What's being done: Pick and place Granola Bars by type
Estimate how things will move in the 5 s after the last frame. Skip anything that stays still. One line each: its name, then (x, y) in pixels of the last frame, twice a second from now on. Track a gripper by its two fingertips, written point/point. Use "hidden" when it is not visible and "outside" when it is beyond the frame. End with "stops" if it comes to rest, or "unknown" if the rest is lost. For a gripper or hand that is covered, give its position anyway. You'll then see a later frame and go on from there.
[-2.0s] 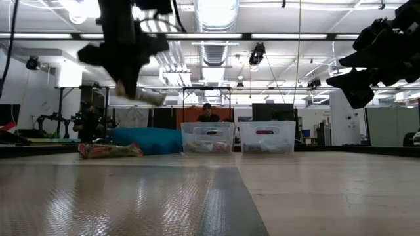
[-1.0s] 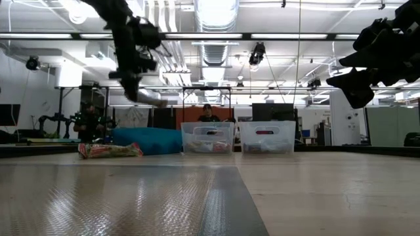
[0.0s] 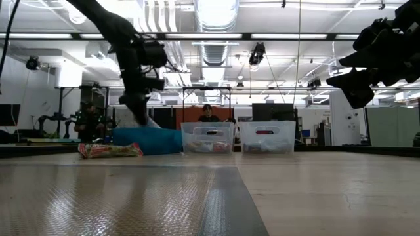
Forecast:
red and green granola bar: (110, 151) (110, 151) (110, 151) (110, 151) (110, 151) (110, 151) (110, 151) (111, 151) (116, 149) (120, 151) (121, 151)
robot's left gripper: (147, 120)/(146, 121) (154, 83)/(155, 85) (143, 59)/(149, 62) (128, 61)/(139, 54) (114, 81)/(125, 75) (113, 114)/(123, 111) (114, 138)/(125, 137) (105, 150)/(113, 151) (110, 146)/(114, 146) (136, 105)/(136, 105) (131, 108)/(131, 108)

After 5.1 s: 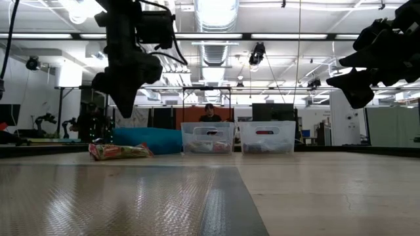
red and green granola bar: (121, 151) (121, 151) (120, 151) (120, 149) (126, 140) (150, 96) (163, 68) (184, 74) (194, 98) (201, 124) (206, 141)
robot's left gripper: (131, 113)/(131, 113) (124, 131)/(132, 129) (125, 142)/(136, 141) (123, 157)/(131, 157) (127, 151)/(127, 151) (153, 102)/(153, 102) (164, 71)/(164, 71) (185, 76)/(185, 76) (198, 105)/(198, 105) (207, 125)/(207, 125) (211, 138)/(211, 138)

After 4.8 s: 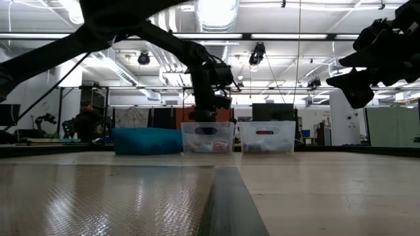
robot's left gripper: (210, 134)/(210, 134) (215, 135)/(214, 136) (212, 127)/(212, 131) (201, 74)/(206, 78) (166, 75)/(165, 68) (127, 72)/(116, 59) (109, 77)/(90, 58) (99, 83)/(80, 60) (103, 61)/(86, 40) stops

